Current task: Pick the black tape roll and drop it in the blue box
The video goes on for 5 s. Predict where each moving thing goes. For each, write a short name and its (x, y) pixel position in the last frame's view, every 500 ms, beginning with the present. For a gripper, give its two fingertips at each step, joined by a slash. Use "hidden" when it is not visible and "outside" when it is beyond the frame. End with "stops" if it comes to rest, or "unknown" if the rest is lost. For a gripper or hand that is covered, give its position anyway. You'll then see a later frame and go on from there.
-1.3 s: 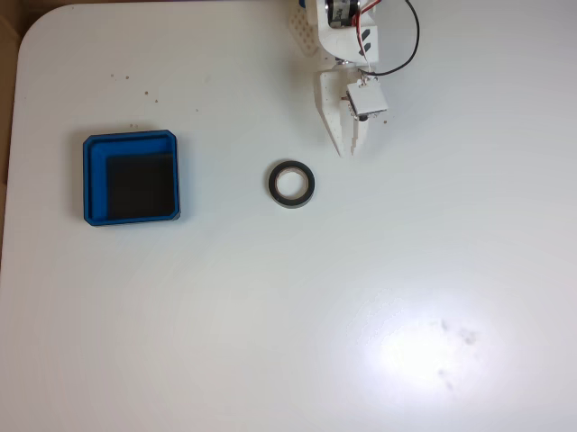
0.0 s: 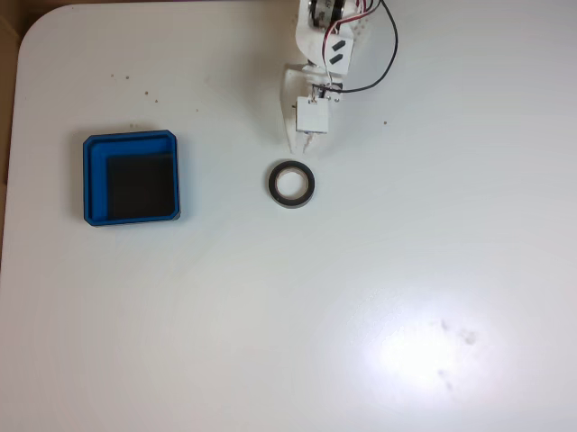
black tape roll: (291, 185) (291, 185) (291, 185) (291, 185) (291, 185) (291, 185) (290, 184) (272, 177) (212, 155) (173, 157) (138, 167)
white robot gripper: (293, 153)/(304, 153) (303, 181)/(315, 181) (304, 187)/(318, 187) (304, 187)/(319, 187) (303, 187)/(320, 186) (299, 186)/(318, 187) (295, 185)/(313, 187) (283, 181)/(294, 183) (225, 163)/(238, 168) (186, 165)/(199, 172) (151, 171)/(163, 180)

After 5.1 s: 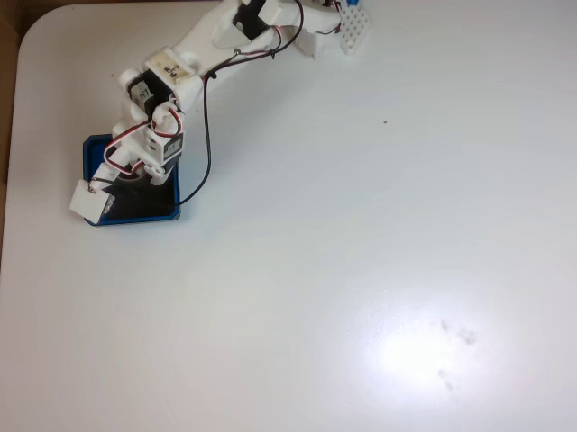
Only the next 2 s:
black tape roll: (132, 168) (142, 178) stops
white robot gripper: (144, 173)/(156, 182) (141, 171)/(162, 188) (171, 153)/(183, 164) (252, 153)/(263, 157) (344, 158)/(357, 156)

